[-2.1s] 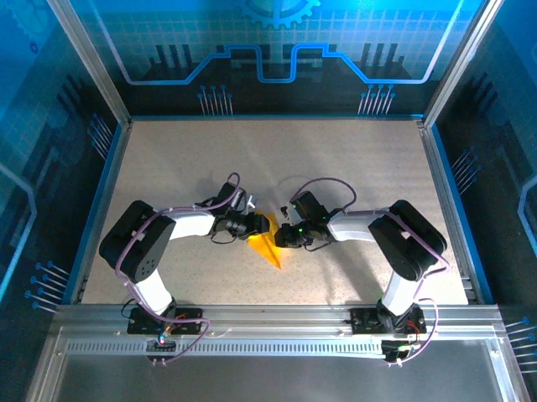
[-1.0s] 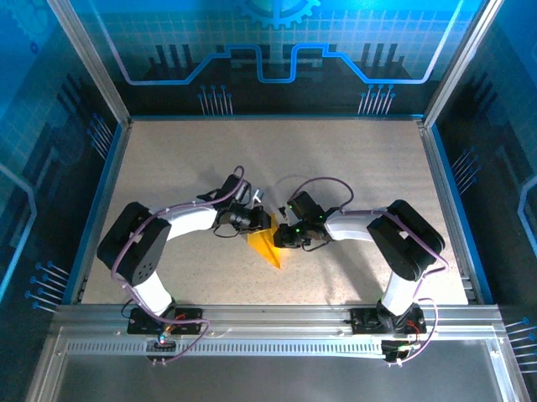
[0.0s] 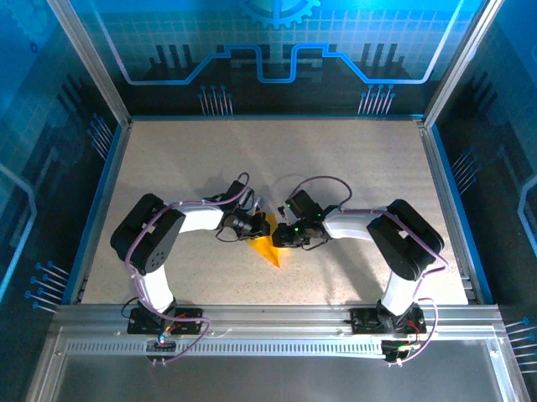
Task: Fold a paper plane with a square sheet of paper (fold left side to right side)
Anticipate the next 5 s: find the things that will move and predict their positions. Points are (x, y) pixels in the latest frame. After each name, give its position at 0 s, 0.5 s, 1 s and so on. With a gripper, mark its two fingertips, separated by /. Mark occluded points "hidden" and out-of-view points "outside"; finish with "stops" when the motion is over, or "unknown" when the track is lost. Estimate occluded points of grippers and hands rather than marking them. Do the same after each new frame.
robot's right gripper: (274, 244)/(278, 244) (275, 238)/(281, 238) (271, 251)/(271, 251) (273, 262)/(274, 262) (273, 263)/(273, 263) (274, 265)/(274, 265) (274, 265)/(274, 265) (275, 267)/(275, 267) (276, 268)/(276, 268) (279, 269)/(279, 269) (270, 253)/(270, 253)

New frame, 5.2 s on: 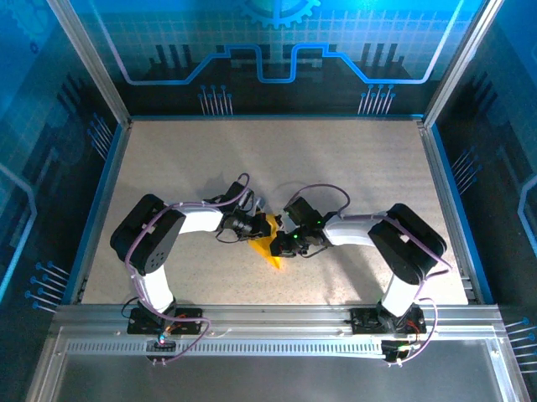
robot's left gripper: (270, 235)/(270, 235) (270, 235)/(270, 235) (268, 228)/(269, 228) (273, 240)/(273, 240) (272, 243)/(273, 243) (268, 238)/(269, 238) (260, 223)/(260, 223) (246, 206)/(247, 206) (264, 226)/(264, 226) (268, 232)/(269, 232) (268, 230)/(268, 230)

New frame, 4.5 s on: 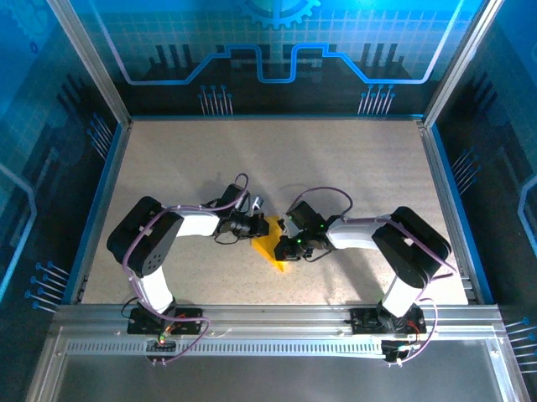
robot's left gripper: (268, 232)/(269, 232) (268, 230)/(268, 230) (268, 230)/(269, 230) (269, 230)/(269, 230) (270, 230)/(270, 230) (270, 229)/(270, 229) (270, 229)/(270, 229) (270, 229)/(270, 229) (266, 218)/(273, 217) (251, 222)/(262, 219) (261, 226)/(271, 223)
robot's right gripper: (276, 259)/(276, 259) (270, 248)/(270, 248) (269, 248)/(269, 248) (273, 252)/(273, 252) (278, 258)/(279, 258) (283, 262)/(283, 262) (286, 265)/(286, 265) (286, 267)/(286, 267) (279, 253)/(288, 253) (283, 236)/(296, 236) (284, 232)/(302, 235)

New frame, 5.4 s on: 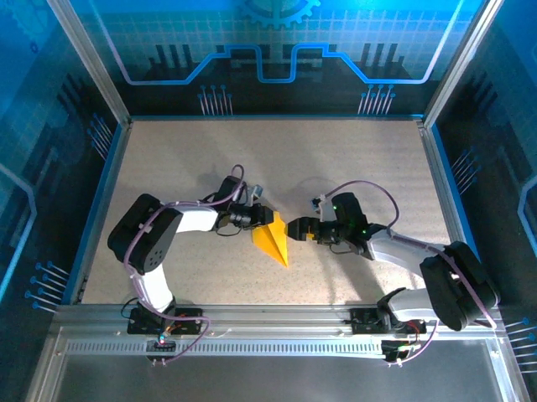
folded yellow paper: (270, 234) (269, 207) (273, 198) (277, 201) (281, 202) (287, 203) (309, 205) (314, 206) (305, 212) (296, 228) (294, 231)
robot's left gripper: (270, 222)/(275, 220) (273, 200)/(273, 200) (270, 185)/(270, 185) (275, 187)/(275, 187) (276, 188)/(276, 189) (256, 185)/(262, 195) (212, 196)/(235, 205) (195, 199)/(223, 203) (192, 201)/(221, 203) (192, 202)/(221, 203) (196, 204)/(224, 205)
robot's right gripper: (286, 230)/(303, 234) (289, 226)/(302, 229) (293, 221)/(302, 218) (284, 218)/(289, 213) (287, 212)/(287, 212) (295, 214)/(295, 214) (310, 212)/(310, 212) (322, 211)/(322, 211) (311, 219)/(311, 219) (297, 238)/(302, 234) (282, 240)/(297, 230)

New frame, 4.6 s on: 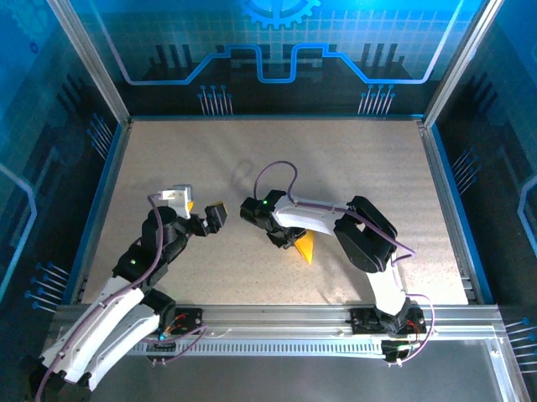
folded yellow paper: (294, 231) (294, 231) (294, 231) (294, 231) (294, 231) (294, 231) (294, 231) (293, 231) (285, 218) (280, 219) (276, 223)
robot's left gripper: (193, 202)/(221, 203) (199, 205)/(227, 207) (210, 208)/(235, 210) (223, 214)/(244, 213) (249, 222)/(265, 219) (273, 229)/(286, 223) (281, 224)/(290, 219) (286, 220)/(286, 220) (279, 203)/(279, 203) (261, 202)/(261, 202) (265, 210)/(265, 210)
robot's right gripper: (293, 240)/(300, 235) (278, 238)/(297, 226) (285, 228)/(311, 221) (303, 224)/(327, 226) (313, 223)/(335, 229) (313, 223)/(334, 229) (313, 223)/(335, 229) (315, 223)/(336, 230) (316, 225)/(337, 231) (308, 221)/(326, 225) (294, 228)/(308, 228)

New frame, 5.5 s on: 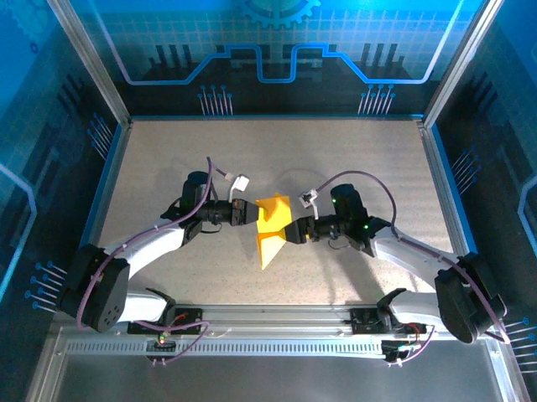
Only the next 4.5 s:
folded yellow paper: (273, 227) (273, 230) (273, 232) (273, 235) (273, 247) stops
robot's left gripper: (267, 213)/(267, 213) (266, 215)/(266, 215) (266, 217)/(266, 217) (266, 220)/(267, 220) (258, 229)/(266, 228) (256, 236)/(267, 242) (267, 260)/(279, 269) (269, 256)/(280, 265) (268, 258)/(275, 264) (270, 261)/(272, 262)
robot's right gripper: (280, 234)/(289, 231) (279, 225)/(284, 223) (277, 218)/(281, 217) (280, 218)/(280, 218) (281, 231)/(281, 231) stops

